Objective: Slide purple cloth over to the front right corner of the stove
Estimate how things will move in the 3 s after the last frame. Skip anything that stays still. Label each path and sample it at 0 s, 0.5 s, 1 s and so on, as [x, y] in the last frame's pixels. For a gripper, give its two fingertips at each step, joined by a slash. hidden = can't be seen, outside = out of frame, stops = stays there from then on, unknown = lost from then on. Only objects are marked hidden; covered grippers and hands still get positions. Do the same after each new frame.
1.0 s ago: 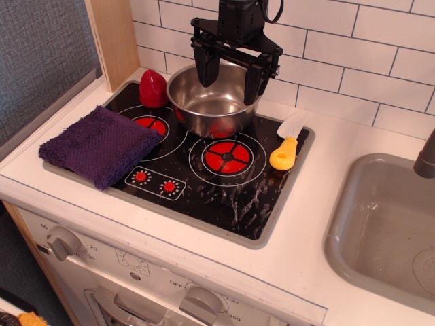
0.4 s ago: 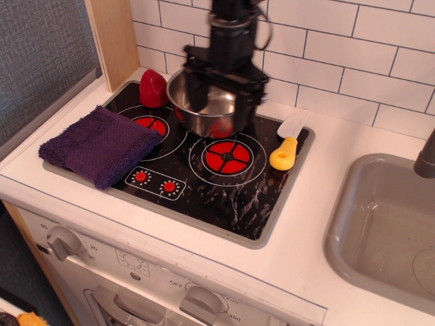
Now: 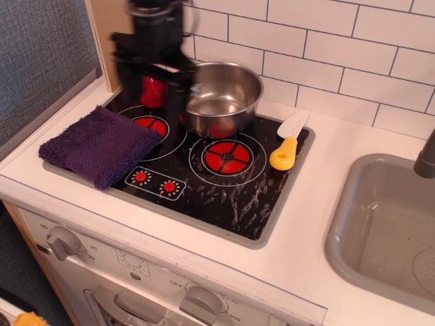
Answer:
purple cloth: [101, 145] [101, 145] [101, 145] [128, 163] [206, 188] [220, 190] [220, 190]
black robot gripper: [132, 101]/[173, 122] [106, 116]/[143, 134] [91, 126]/[125, 142] [113, 143]/[155, 157] [190, 164]/[234, 179] [204, 159]/[250, 175] [204, 115]/[254, 132]

